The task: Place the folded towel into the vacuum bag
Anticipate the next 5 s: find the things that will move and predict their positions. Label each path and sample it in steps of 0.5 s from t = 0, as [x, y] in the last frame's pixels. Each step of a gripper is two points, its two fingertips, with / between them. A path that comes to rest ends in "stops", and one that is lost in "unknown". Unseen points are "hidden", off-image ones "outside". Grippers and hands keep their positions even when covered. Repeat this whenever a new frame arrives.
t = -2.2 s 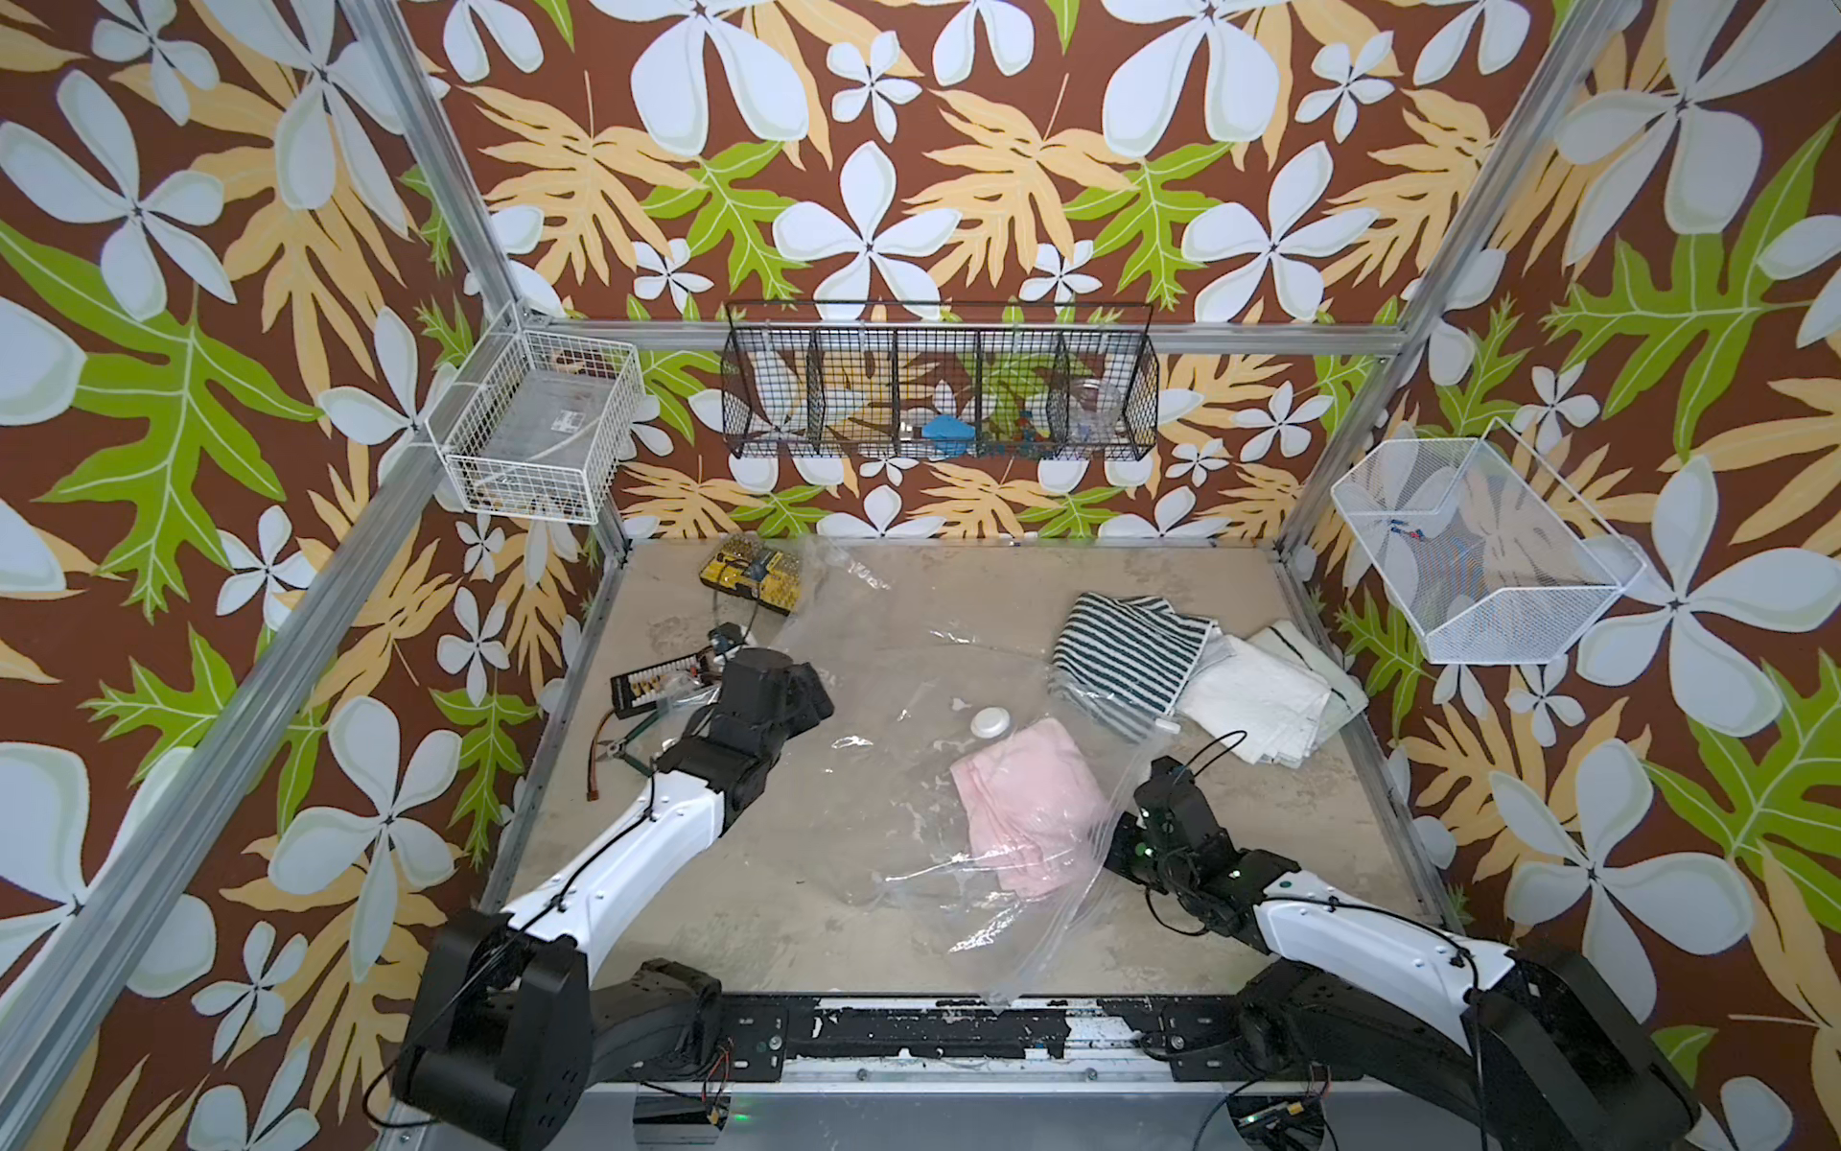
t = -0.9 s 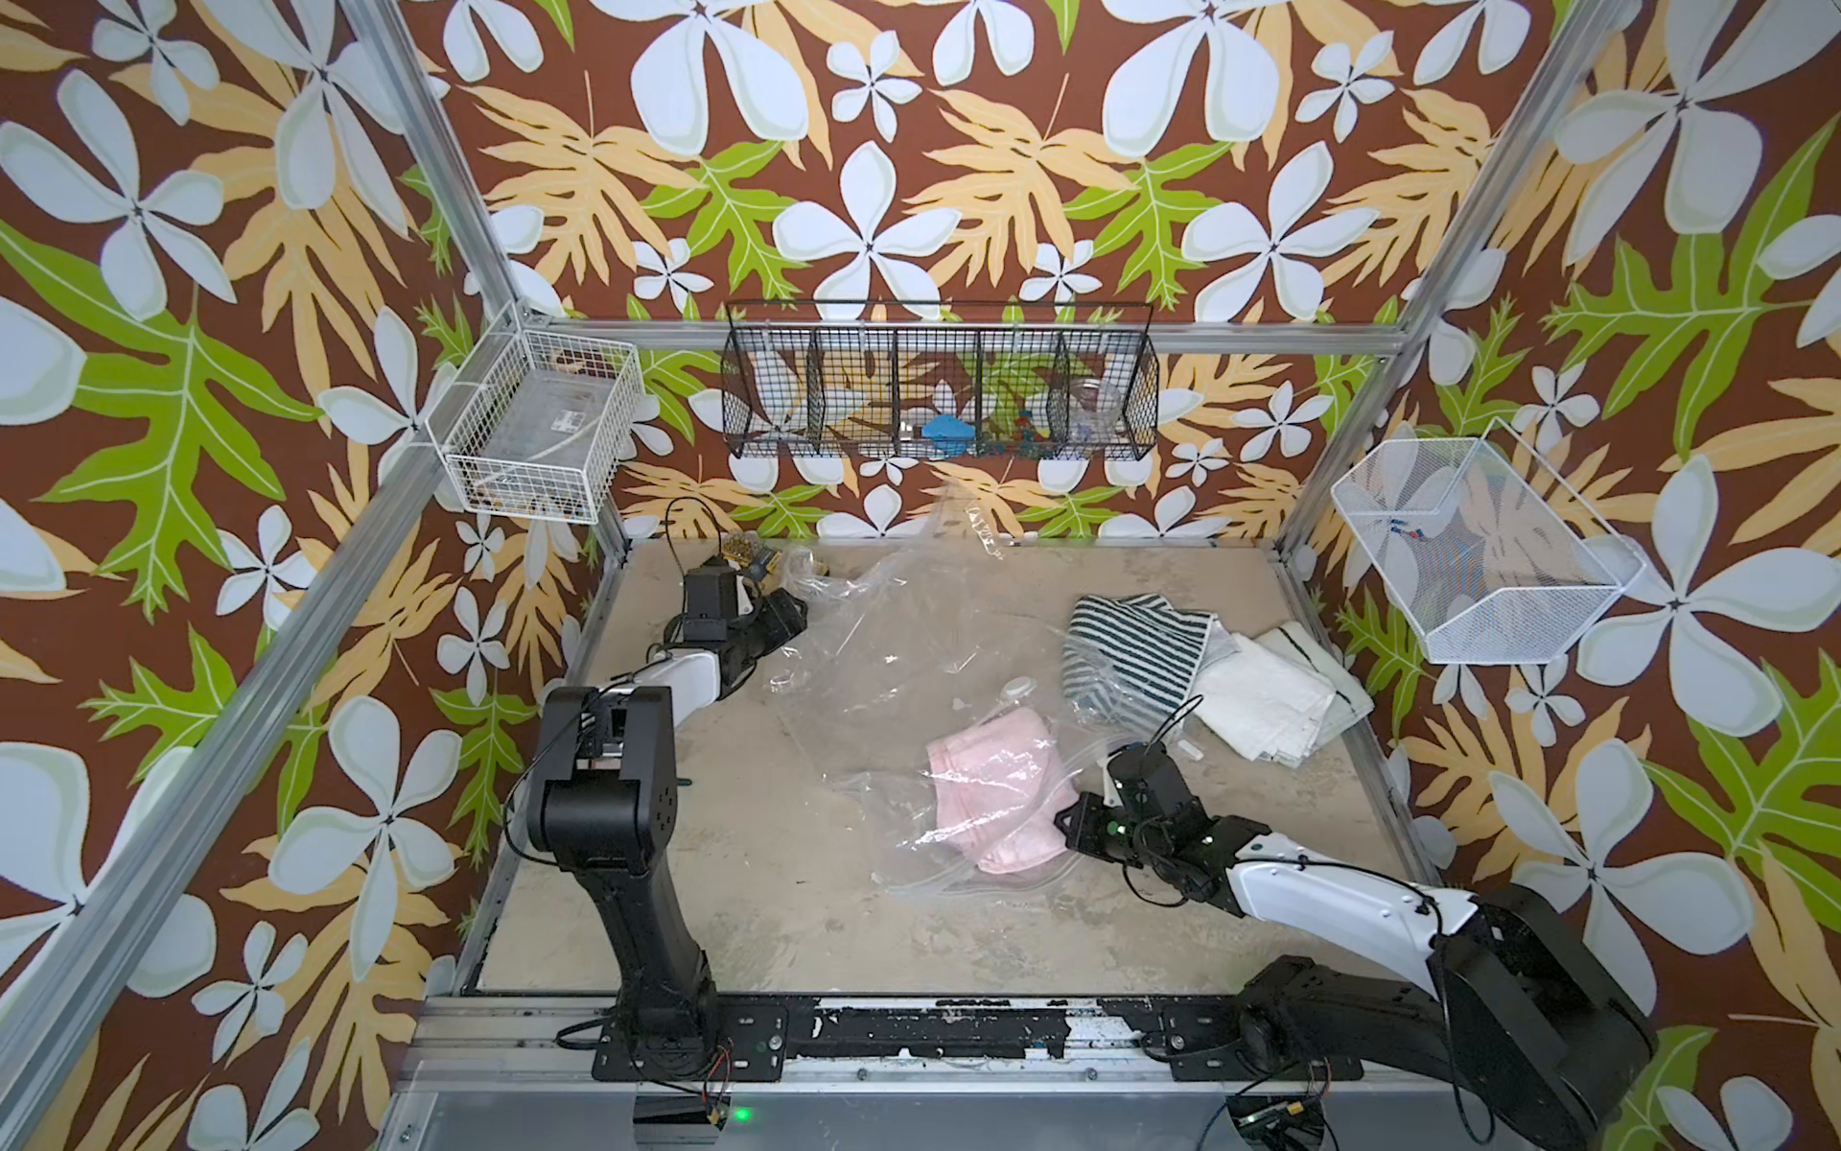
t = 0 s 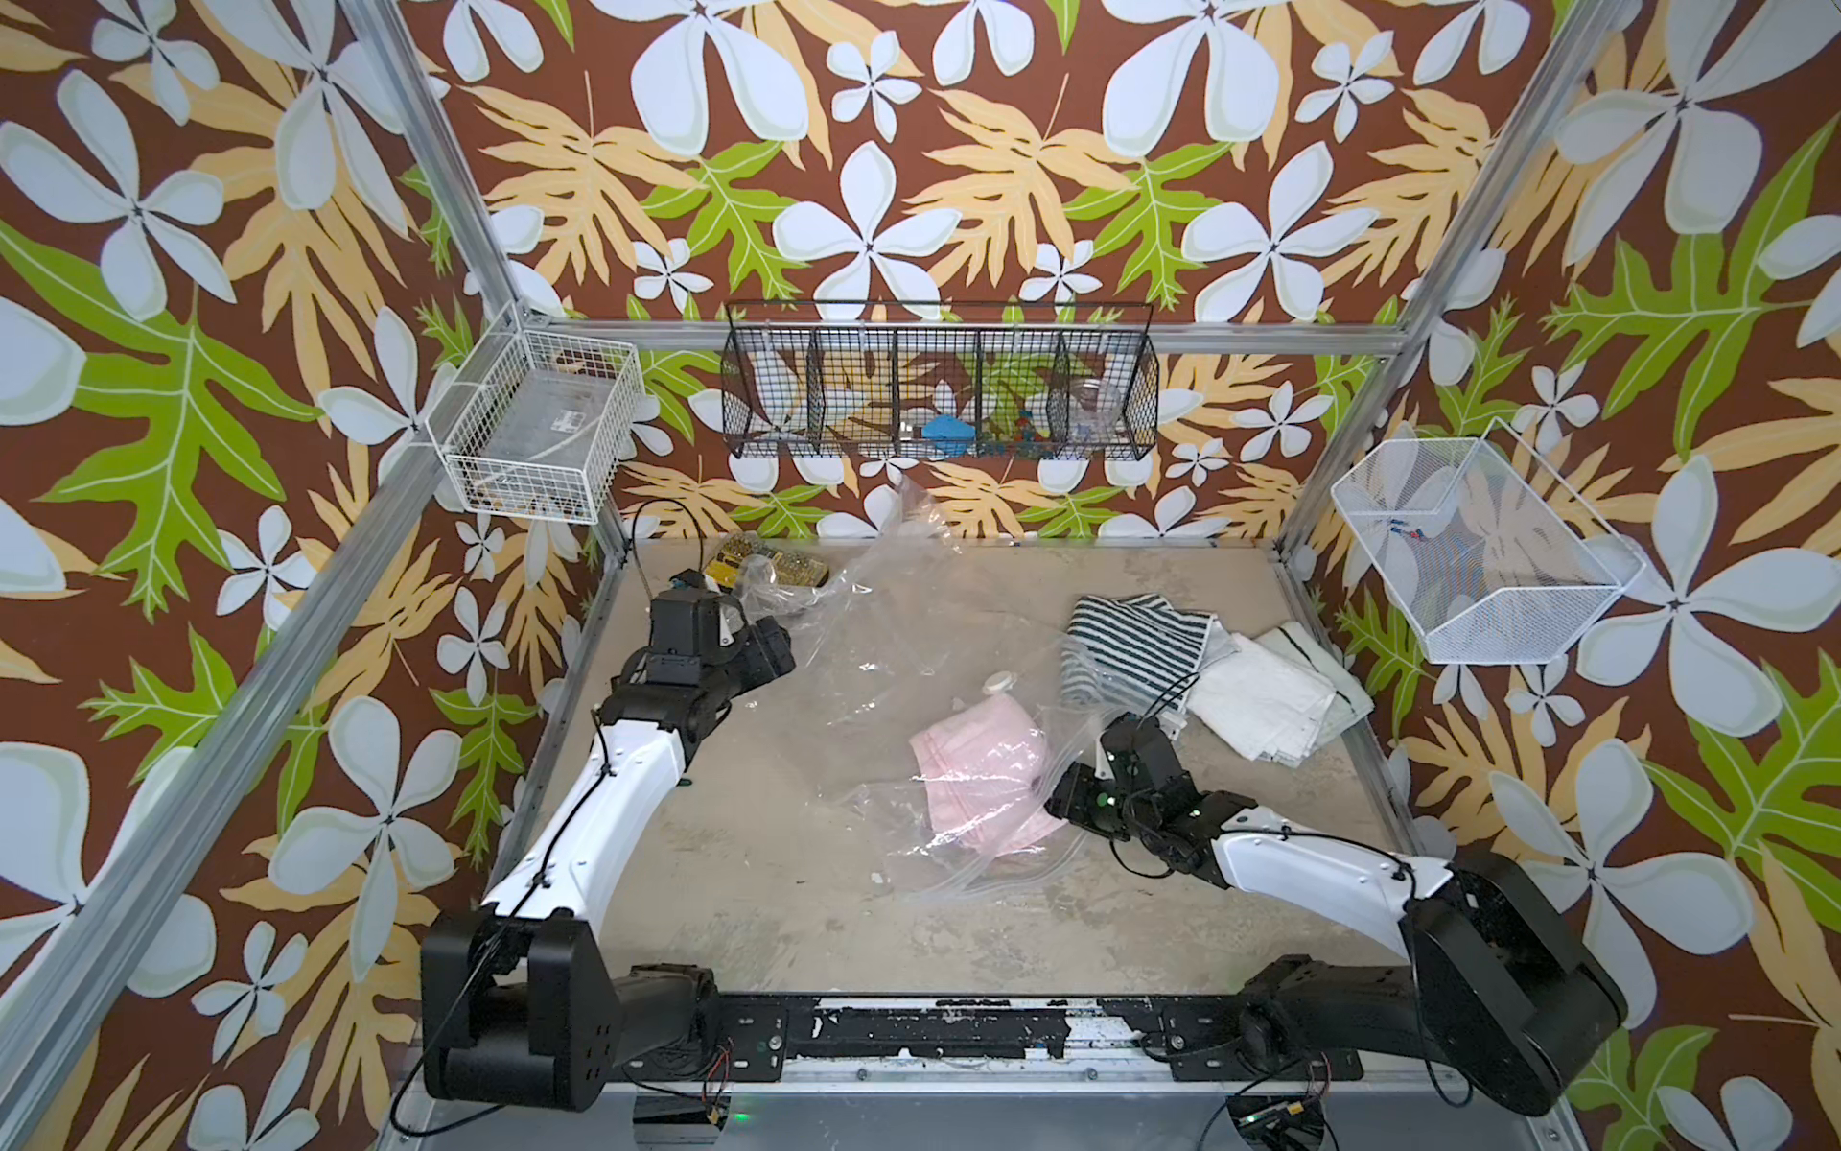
clear plastic vacuum bag: [949, 699] [944, 699] [944, 699] [944, 699] [932, 699] [908, 723] [878, 732] [858, 734] [865, 736] [875, 737] [892, 734]
folded pink towel: [984, 777] [984, 780] [984, 780] [984, 777] [975, 774] [940, 747] [890, 788] [855, 790] [882, 779] [897, 766] [915, 763]
robot's left gripper: [734, 661]/[788, 636] [977, 752]/[1039, 783] [1022, 793]/[1062, 840] [1020, 797]/[1021, 798] [1038, 805]/[1039, 806] [1033, 818]/[1033, 819] [1019, 813]/[1020, 814] [1025, 809]/[1028, 815] [886, 727]/[957, 754] [713, 820]/[779, 777] [740, 849]/[793, 804]
robot's right gripper: [1034, 787]/[1064, 799] [1035, 799]/[1069, 819] [1026, 788]/[1058, 808] [1034, 808]/[1065, 831] [1002, 808]/[1025, 836] [978, 785]/[979, 787] [951, 831]/[953, 832] [917, 818]/[918, 819] [944, 799]/[945, 800] [953, 790]/[955, 790] [963, 786]/[965, 787]

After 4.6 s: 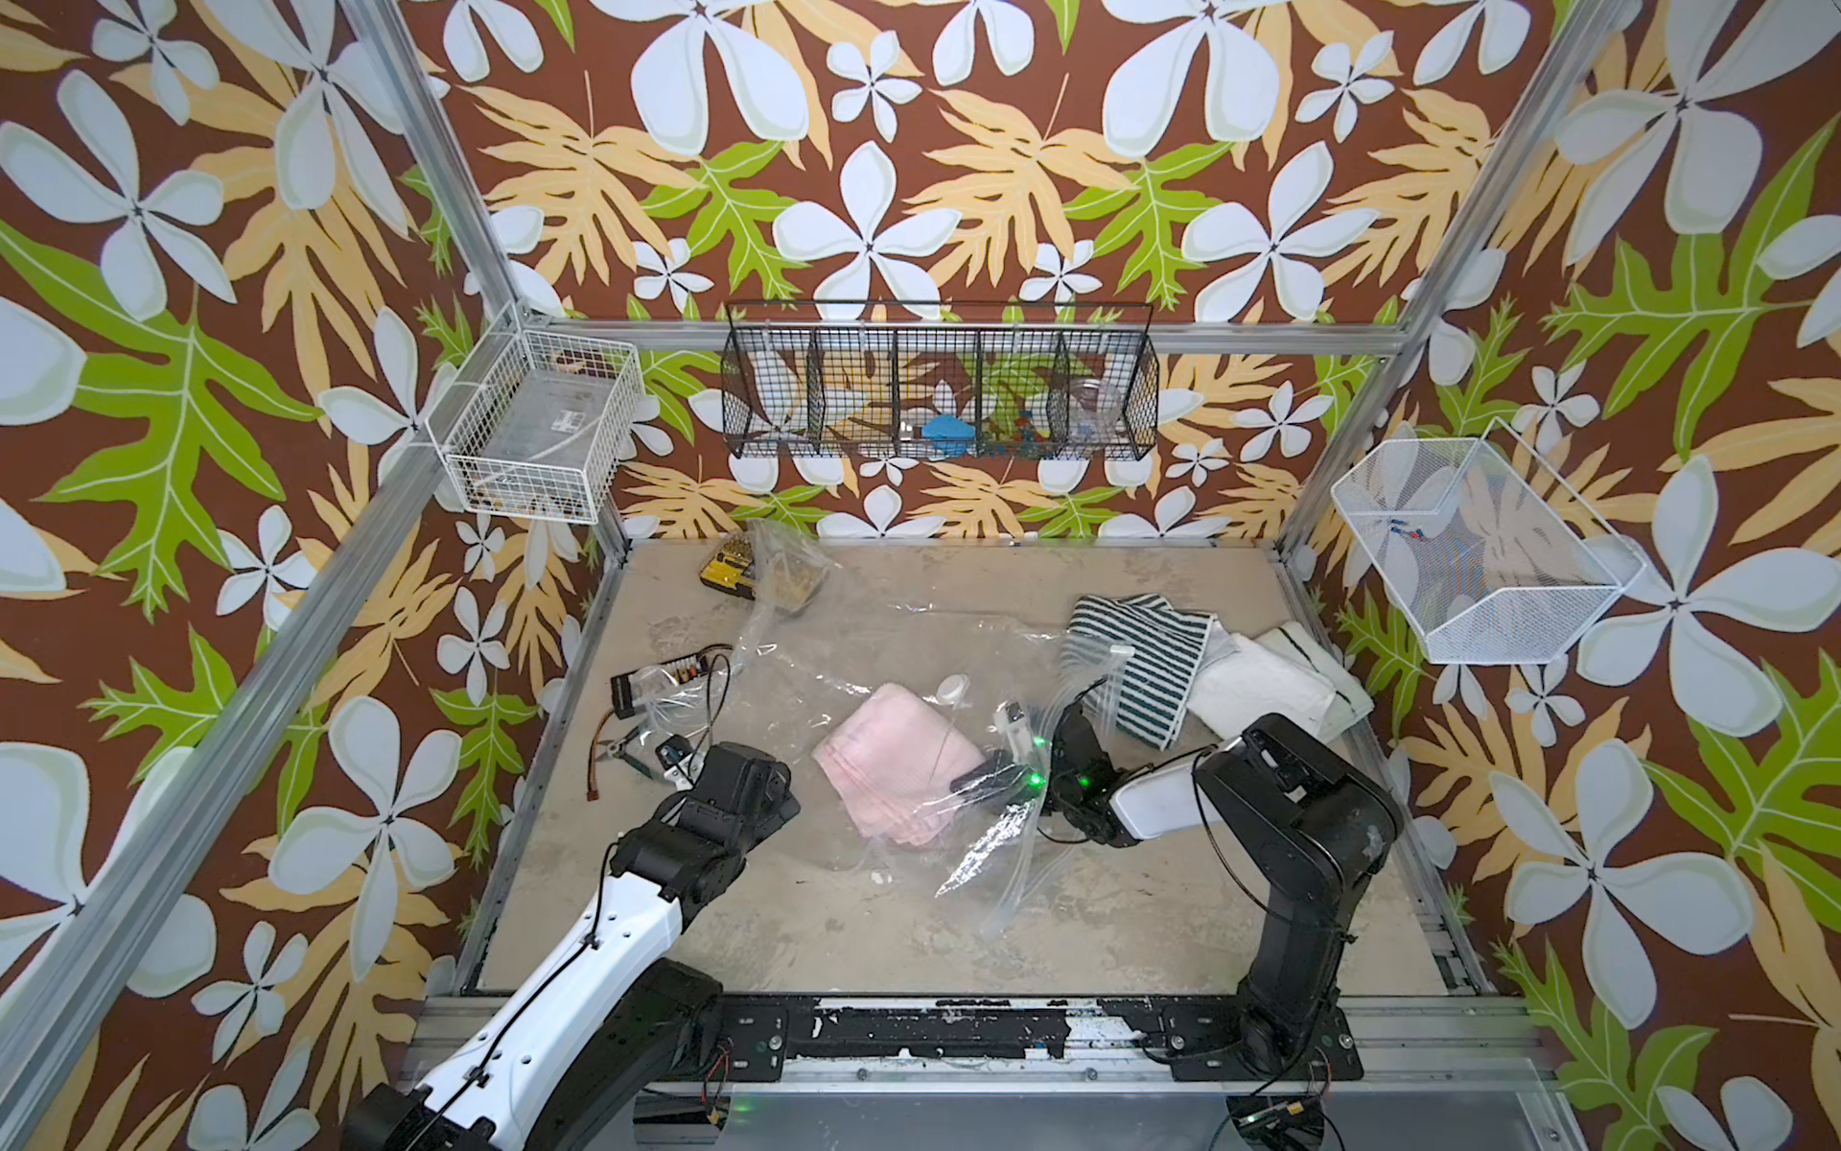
clear plastic vacuum bag: [877, 737] [896, 734] [983, 727] [977, 714] [974, 707] [974, 704] [968, 699] [957, 693] stops
folded pink towel: [897, 763] [919, 763] [947, 784] [943, 762] [936, 747] [928, 740] [914, 724] [888, 696] stops
robot's left gripper: [710, 835]/[773, 788] [755, 825]/[808, 785] [843, 707]/[893, 690] [829, 689]/[887, 679] [900, 723]/[956, 749] [970, 790]/[1008, 842] [992, 777]/[993, 779] [968, 786]/[969, 787] [938, 753]/[939, 754] [920, 777]/[932, 787] [945, 746]/[980, 765]
robot's right gripper: [954, 788]/[955, 788] [971, 792]/[973, 793] [990, 841]/[992, 841] [979, 797]/[981, 799] [969, 784]/[970, 785] [961, 781]/[963, 783] [930, 762]/[931, 763] [905, 723]/[908, 726] [940, 788]/[966, 796] [1048, 770]/[1073, 775] [1154, 694]/[1210, 726]

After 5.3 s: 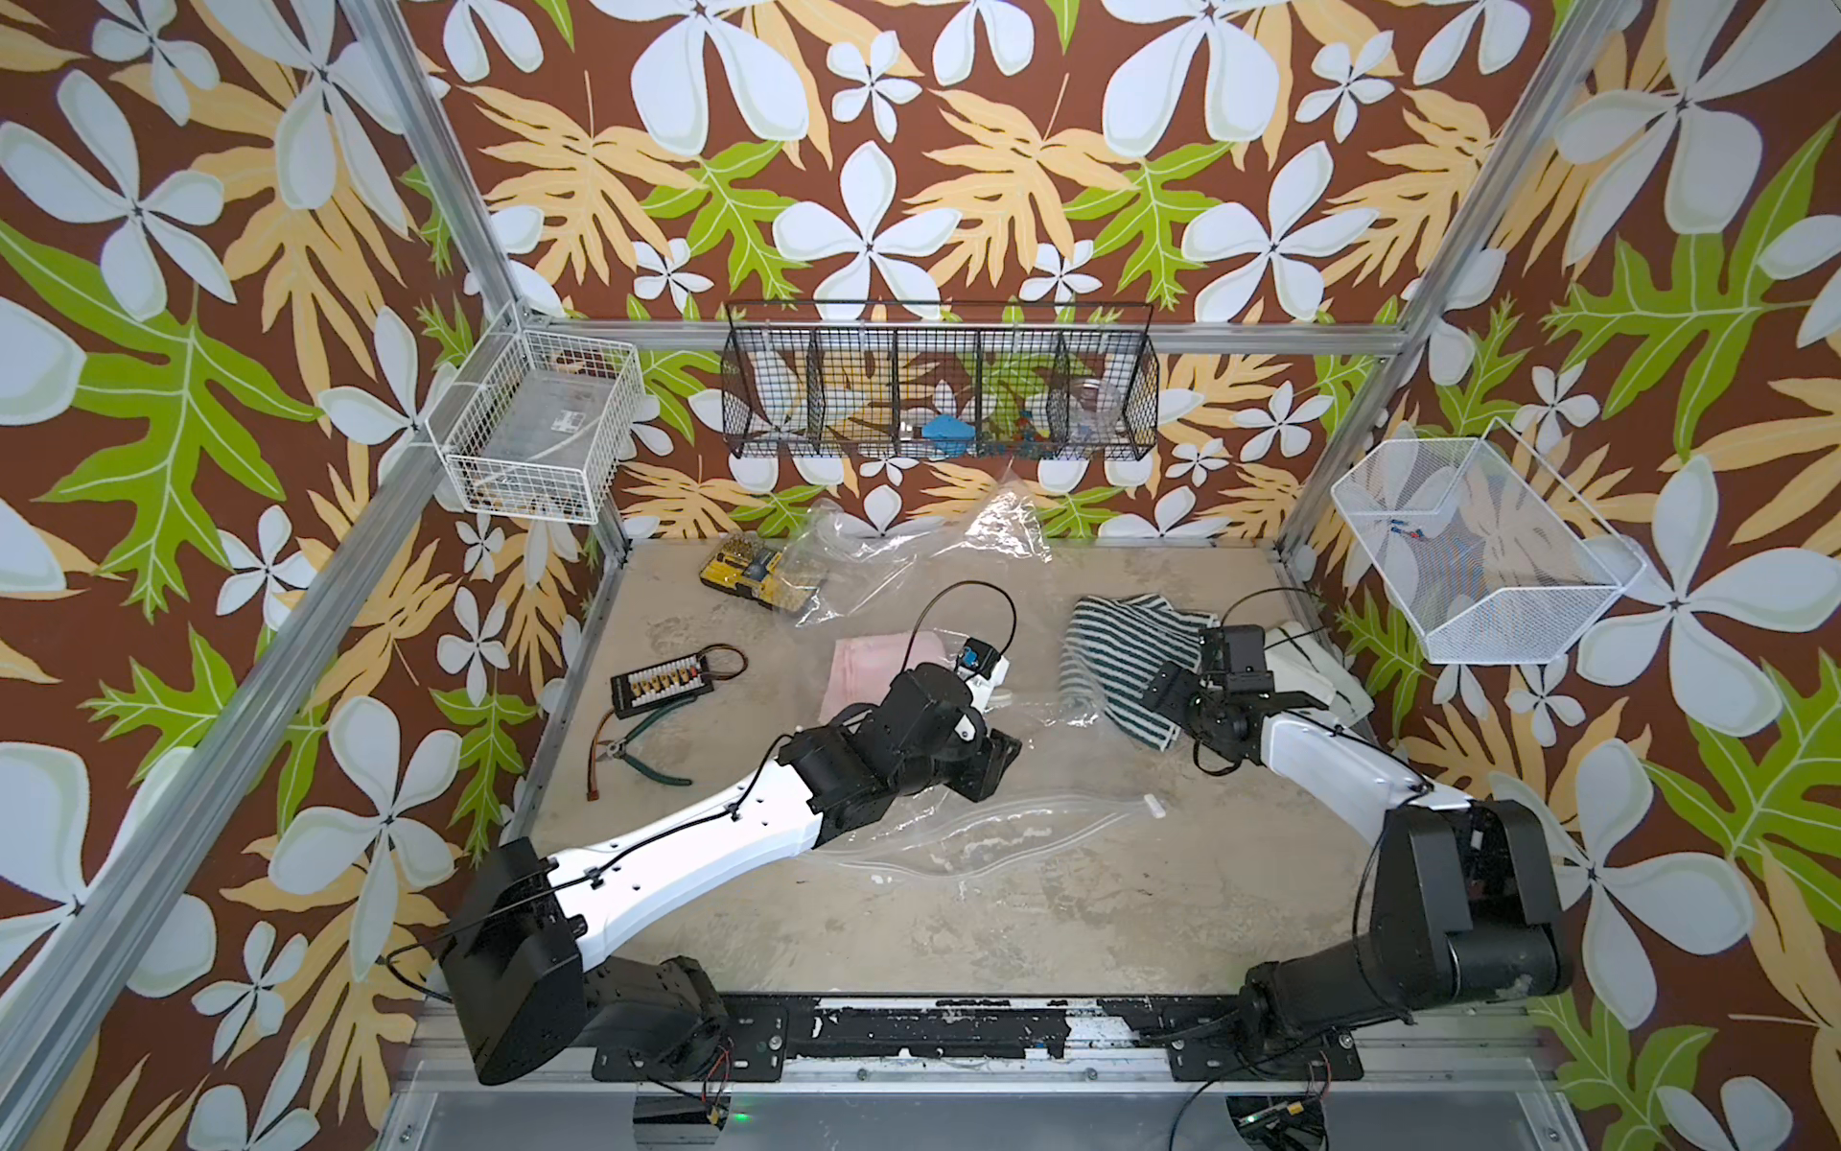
green and white striped towel: [1136, 665] [1132, 665] [1133, 649] [1118, 630] [1068, 685] [1054, 768] [1052, 765] [1041, 763] [1027, 773] [1013, 783] [999, 780]
robot's left gripper: [983, 730]/[1016, 747] [937, 784]/[970, 795] [909, 780]/[943, 785] [960, 763]/[993, 769] [915, 744]/[950, 746] [983, 762]/[1018, 767] [983, 797]/[1015, 801] [993, 791]/[1031, 804] [984, 788]/[1027, 805] [851, 710]/[898, 708] [794, 717]/[844, 707]
robot's right gripper: [1153, 691]/[1208, 725] [1132, 682]/[1180, 715] [1138, 661]/[1146, 667] [1157, 574]/[1162, 577] [1087, 751]/[1092, 753] [1112, 744]/[1160, 758] [1102, 780]/[1124, 786] [1051, 729]/[1059, 730] [1034, 716]/[1041, 717] [932, 759]/[940, 759] [842, 779]/[880, 767]

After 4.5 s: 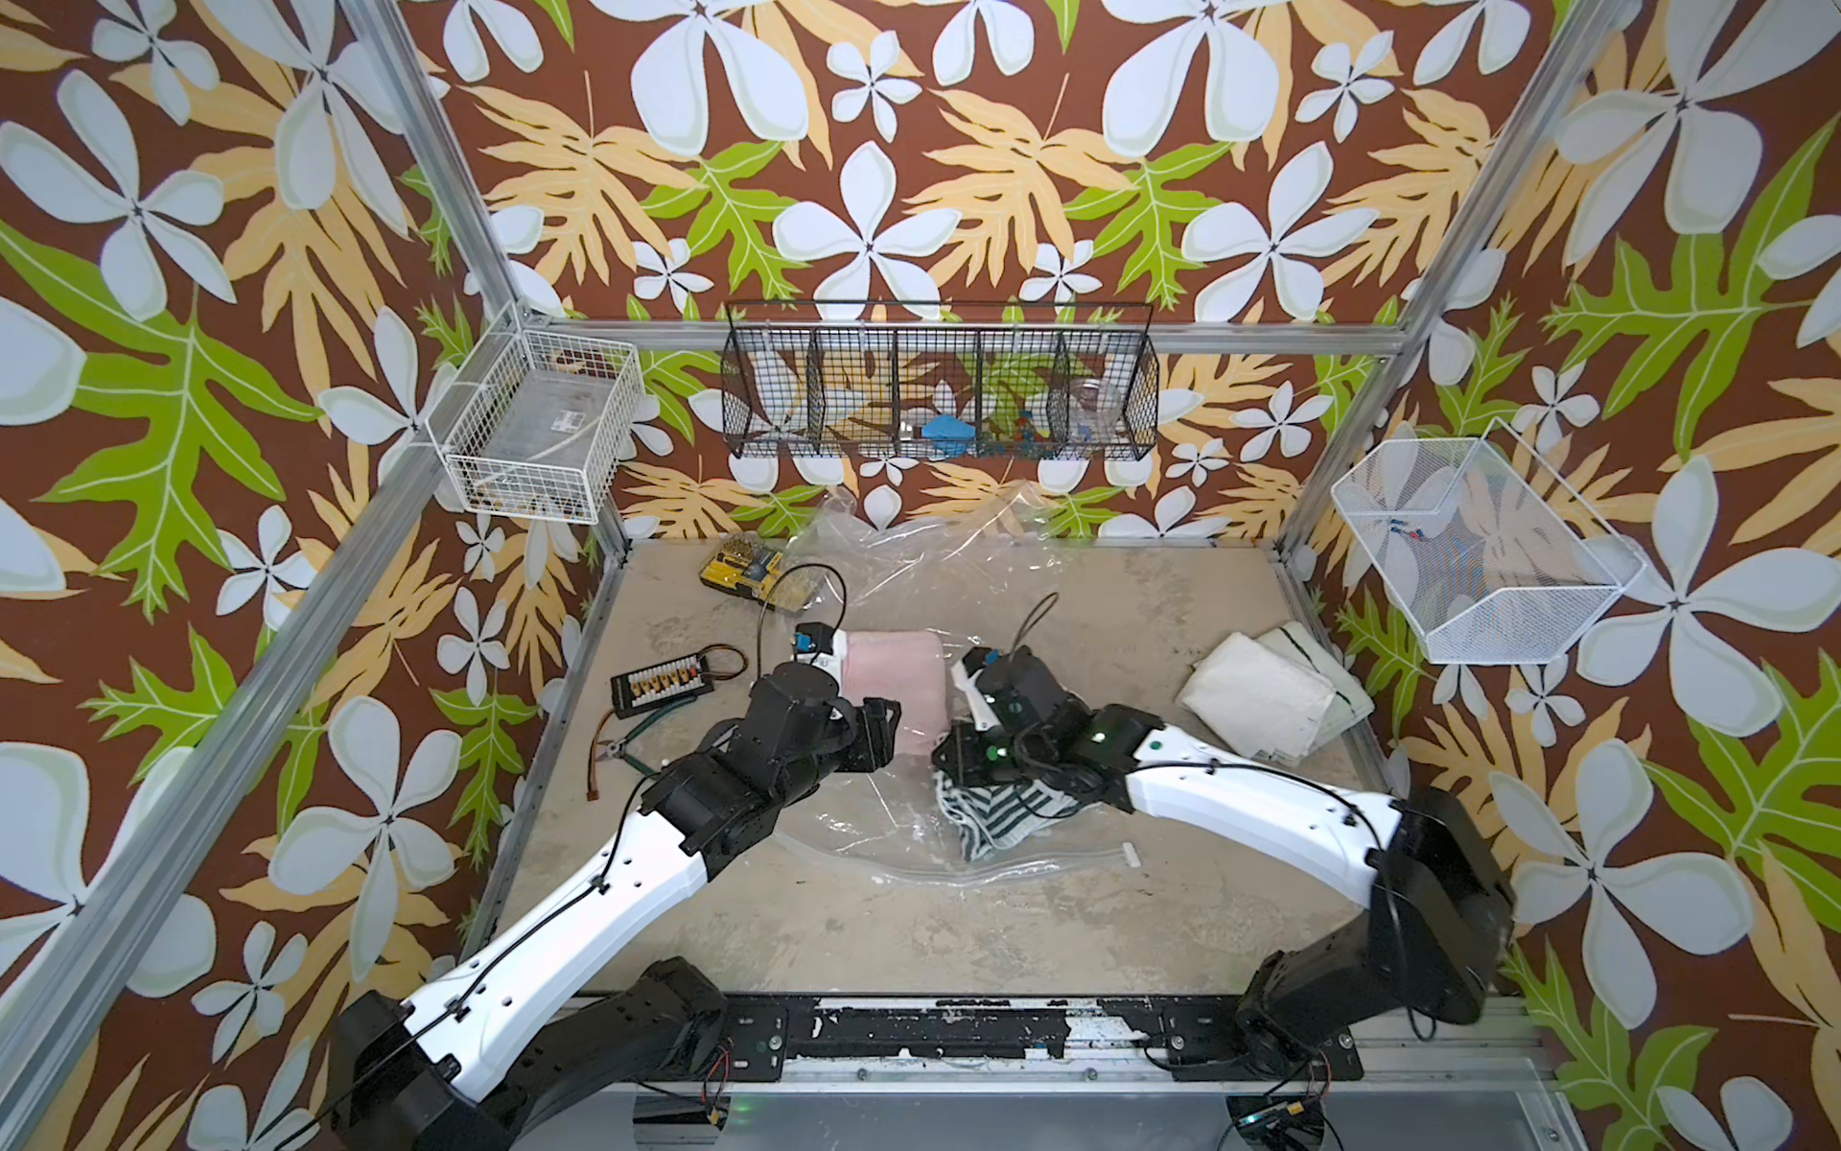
green and white striped towel: [1013, 783] [999, 780] [986, 777] [977, 772] [947, 757] stops
robot's left gripper: [851, 710]/[898, 708] [794, 717]/[844, 707] [876, 758]/[934, 762] [911, 744]/[921, 747] [789, 713]/[815, 715] [814, 732]/[859, 733] [841, 761]/[886, 762] [830, 784]/[879, 784] [843, 802]/[883, 796] [855, 820]/[883, 814] [868, 757]/[870, 756]
robot's right gripper: [932, 759]/[940, 759] [842, 779]/[880, 767] [1018, 761]/[1054, 760] [1001, 759]/[1033, 759] [992, 769]/[1028, 772] [1060, 750]/[1102, 761] [1065, 762]/[1072, 764] [1044, 737]/[1047, 739] [1044, 753]/[1058, 759] [1002, 757]/[1018, 762] [996, 745]/[1013, 750]

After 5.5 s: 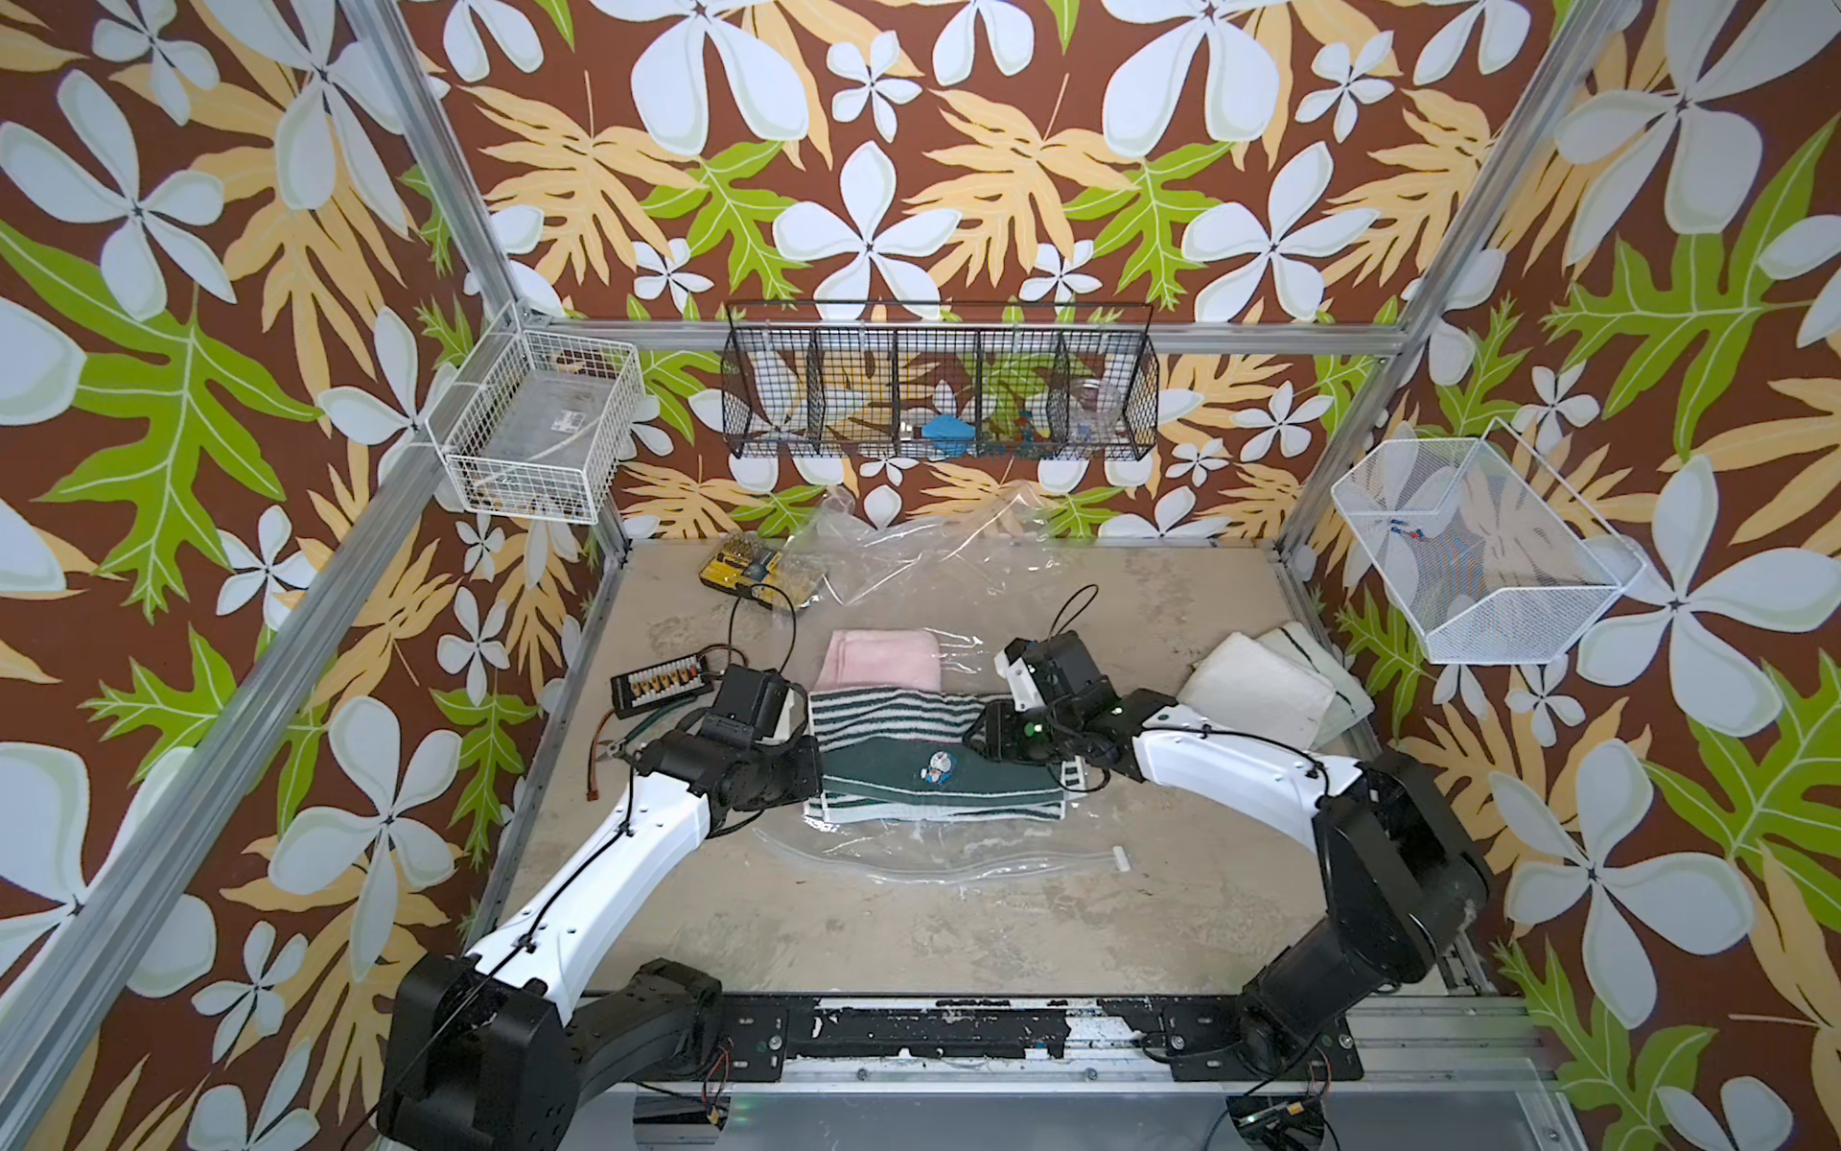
green and white striped towel: [938, 757] [937, 759] [935, 762] [930, 763] [926, 761] [957, 760] [970, 768] [950, 773] [921, 786] [912, 788] [903, 788]
robot's left gripper: [811, 777]/[815, 776] [809, 720]/[840, 717] [894, 743]/[916, 740] [868, 769]/[890, 765] [864, 771]/[886, 767] [876, 779]/[902, 775] [981, 744]/[1000, 743] [960, 748]/[977, 746] [876, 796]/[894, 793] [834, 762]/[855, 757] [842, 752]/[892, 744]
robot's right gripper: [965, 740]/[988, 743] [1007, 734]/[1046, 738] [1033, 790]/[1069, 802] [1031, 783]/[1060, 798] [1030, 773]/[1035, 776] [1081, 747]/[1085, 748] [1085, 733]/[1089, 733] [1008, 760]/[1012, 759] [920, 799]/[924, 797] [874, 830]/[900, 812] [972, 783]/[1006, 780]

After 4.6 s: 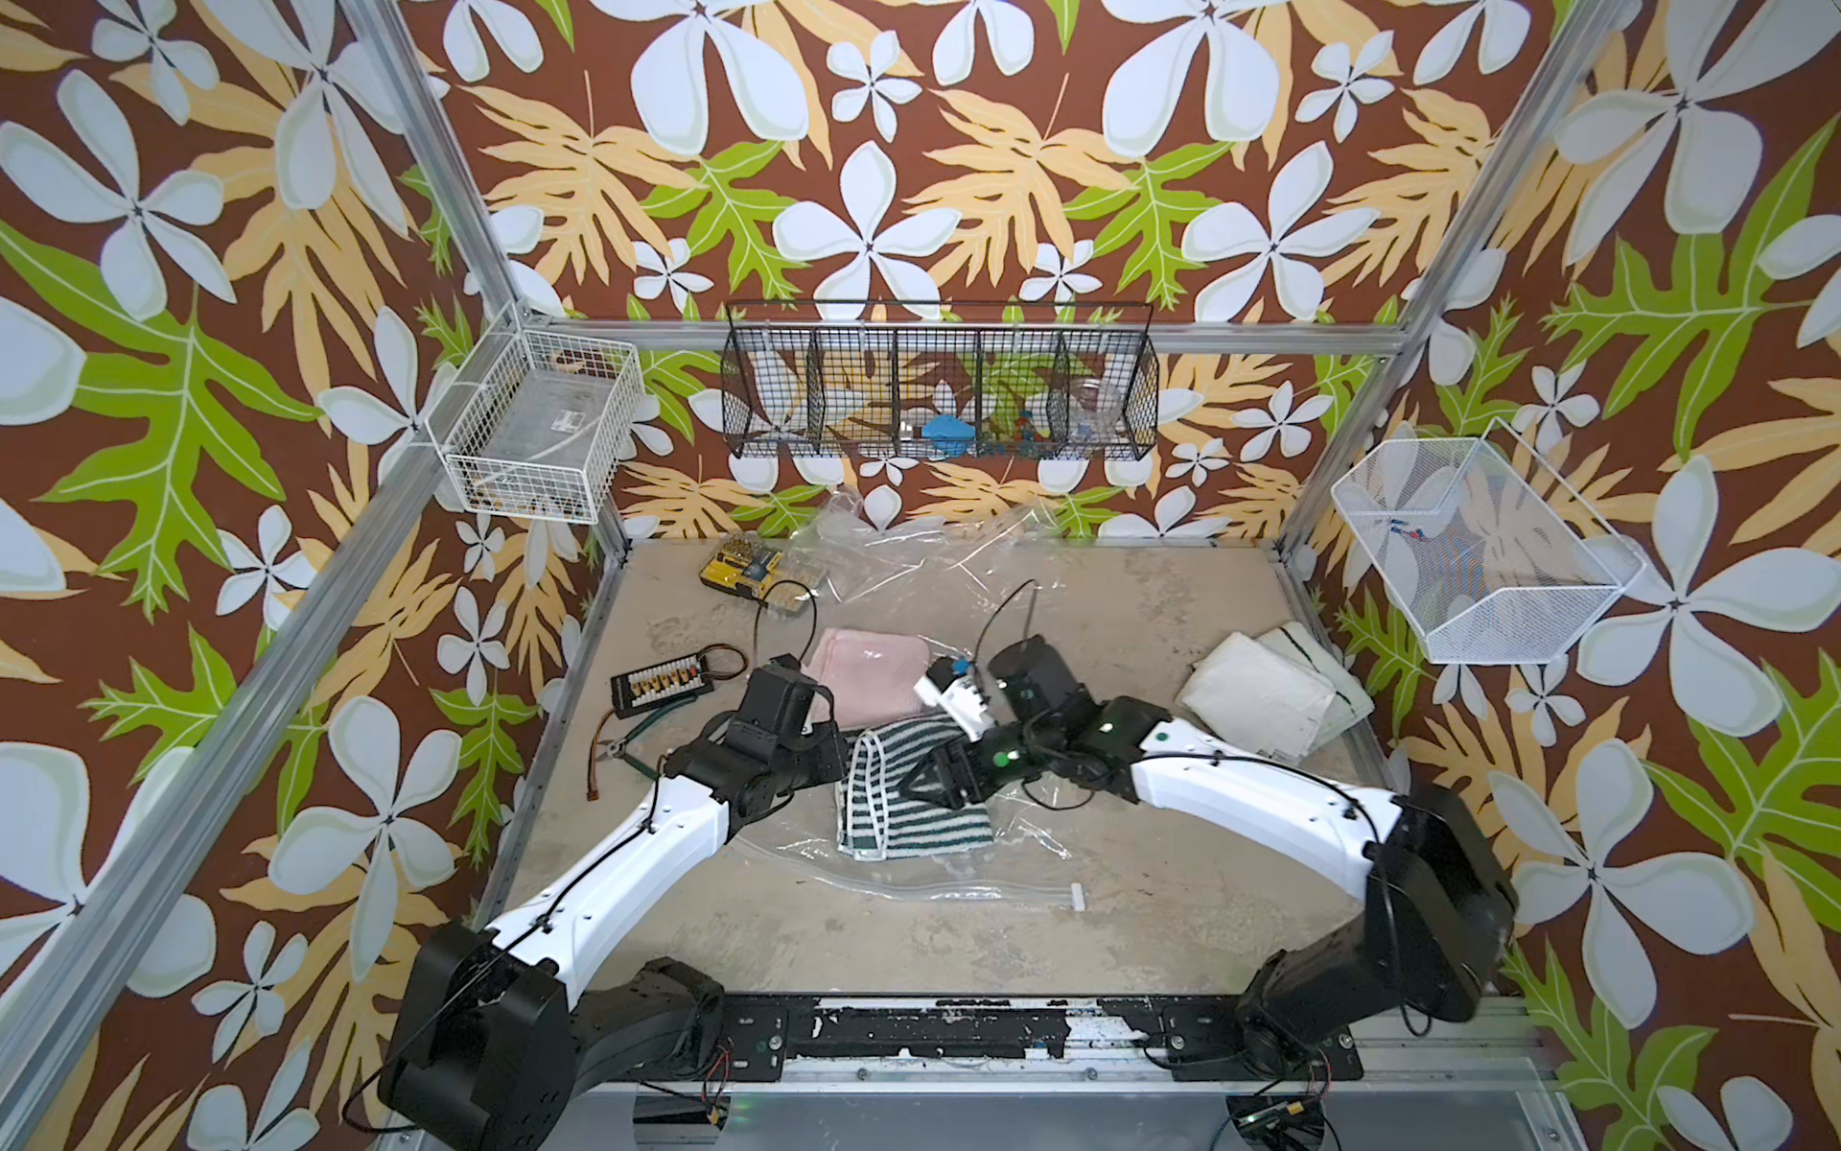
clear plastic vacuum bag: [918, 708] [916, 709] [915, 711] [916, 706] [934, 692] [1001, 680] stops
folded pink towel: [857, 688] [856, 688] [854, 688] [860, 684] [879, 677] [951, 679] stops
green and white striped towel: [912, 788] [900, 788] [889, 788] [899, 779] [946, 761] [1079, 722] [1165, 665] [1182, 670] [1177, 682] stops
robot's left gripper: [821, 753]/[846, 747] [852, 754]/[903, 749] [837, 759]/[840, 759] [831, 769]/[835, 769] [825, 729]/[856, 729] [916, 747]/[956, 769] [1028, 811]/[1060, 863] [1054, 811]/[1081, 870] [1058, 806]/[1080, 856] [1031, 822]/[1045, 854] [1038, 770]/[1039, 771]
robot's right gripper: [900, 793]/[924, 779] [970, 784]/[1005, 783] [951, 786]/[984, 789] [901, 792]/[931, 799] [987, 772]/[993, 772] [1087, 693]/[1093, 691] [1197, 670]/[1204, 670] [1205, 693]/[1212, 693] [1199, 701]/[1206, 702] [1198, 703]/[1204, 704] [1210, 715]/[1217, 715]

